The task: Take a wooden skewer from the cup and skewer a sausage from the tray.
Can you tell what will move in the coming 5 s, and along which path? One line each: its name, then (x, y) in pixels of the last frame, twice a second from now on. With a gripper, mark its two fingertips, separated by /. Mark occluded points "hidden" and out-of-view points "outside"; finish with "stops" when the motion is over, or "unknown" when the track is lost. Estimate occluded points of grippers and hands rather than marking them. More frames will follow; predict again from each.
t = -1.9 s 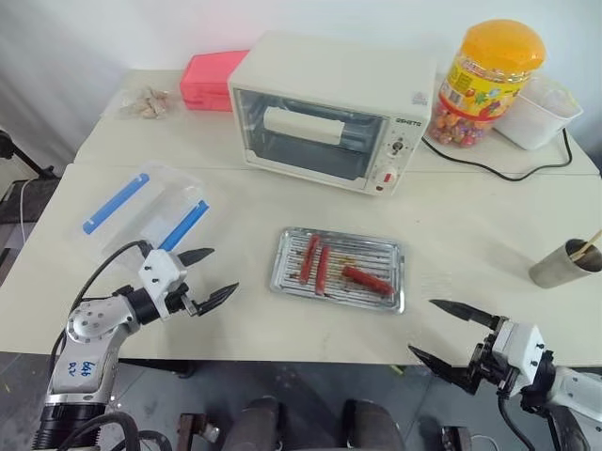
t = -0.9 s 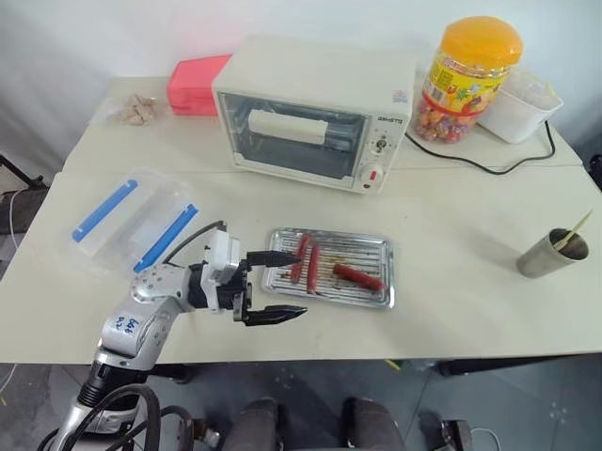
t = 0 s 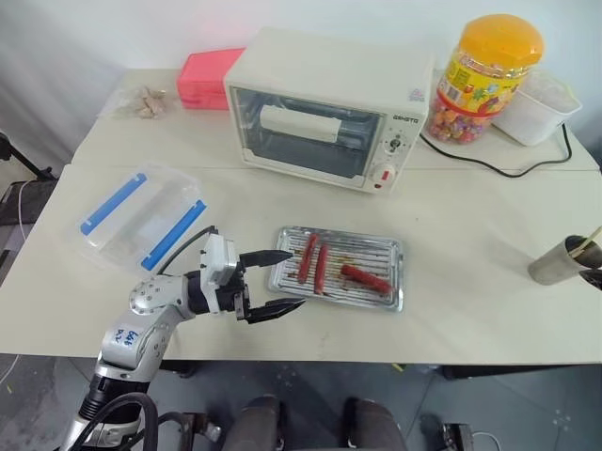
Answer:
wooden skewer: (577, 250) (574, 248) (571, 245) (569, 245) (566, 248) (563, 251) (562, 251) stops
metal cup: (564, 261) (559, 257) (554, 252) (550, 251) (546, 252) (541, 254) stops
right gripper: (600, 242)/(578, 272) (591, 240)/(574, 263) (580, 238)/(570, 254) (575, 236)/(565, 252) (575, 235)/(559, 256) (574, 234)/(552, 259) (583, 245)/(570, 262) (587, 255)/(584, 262) (582, 246)/(575, 262) (578, 238)/(566, 261) (554, 247)/(551, 256)

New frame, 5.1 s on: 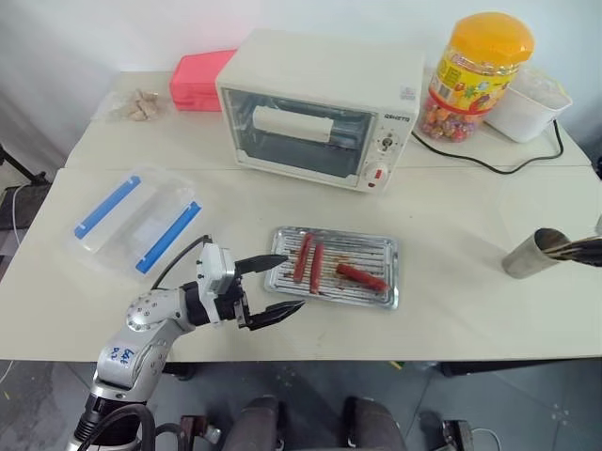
wooden skewer: (559, 249) (559, 247) (496, 235) (434, 223) (379, 239) (351, 244) (329, 249) (289, 250) (248, 252) (249, 256) (247, 264)
left gripper: (289, 257)/(305, 302) (289, 256)/(306, 302) (278, 252)/(293, 296) (268, 248)/(281, 290) (279, 249)/(289, 282) (292, 251)/(299, 270) (303, 253)/(308, 260) (268, 256)/(273, 262) (234, 260)/(237, 265) (235, 262)/(239, 267) (241, 266)/(244, 271)
right gripper: (549, 249)/(547, 255) (546, 250)/(545, 256) (502, 232)/(501, 238) (458, 213)/(458, 221) (403, 230)/(402, 236) (377, 235)/(375, 241) (356, 239)/(354, 245) (394, 247)/(385, 269) (432, 256)/(416, 292) (379, 256)/(365, 294) (355, 259)/(347, 285)

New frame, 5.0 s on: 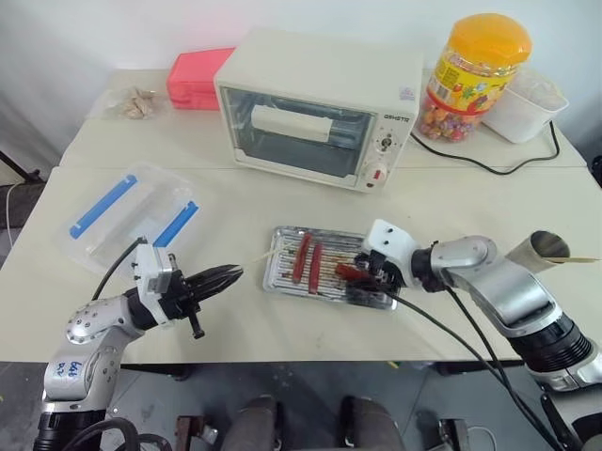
wooden skewer: (247, 264) (262, 267) (291, 289) (297, 285) (300, 284) (300, 284) (301, 285) (302, 286) (305, 287) (312, 287) (326, 282)
red sausage: (360, 277) (384, 265) (386, 272) (378, 277) (376, 279) (375, 277) (375, 279) (375, 280) (371, 280) (366, 282) (366, 280)
left gripper: (241, 266)/(244, 271) (246, 271)/(249, 275) (275, 288)/(277, 296) (279, 284)/(281, 293) (281, 283)/(283, 291) (281, 284)/(283, 291) (282, 284)/(284, 292) (283, 285)/(285, 293) (285, 286)/(288, 294) (291, 285)/(294, 294) (304, 279)/(306, 287)
right gripper: (355, 259)/(347, 285) (373, 258)/(373, 271) (375, 266)/(379, 279) (368, 272)/(372, 285) (365, 274)/(369, 287) (365, 272)/(369, 285) (365, 274)/(369, 287) (365, 275)/(370, 288) (361, 275)/(366, 288) (357, 278)/(362, 291) (356, 275)/(361, 287)

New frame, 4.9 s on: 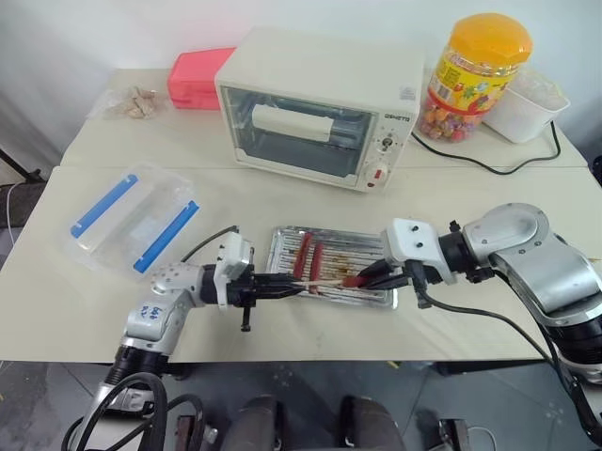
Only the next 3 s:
wooden skewer: (325, 283) (327, 281) (270, 275) (138, 236) (115, 217) hidden hidden
red sausage: (367, 280) (364, 279) (311, 266) (169, 208) (144, 189) hidden hidden
left gripper: (303, 279)/(306, 288) (307, 278)/(309, 287) (253, 277)/(255, 284) (127, 246)/(132, 248) (106, 227)/(112, 229) (100, 227)/(122, 236) (96, 213)/(132, 233)
right gripper: (357, 275)/(362, 288) (354, 273)/(358, 287) (374, 252)/(381, 306) (378, 240)/(368, 294) (380, 235)/(363, 289) (383, 239)/(366, 293) (388, 241)/(372, 296)

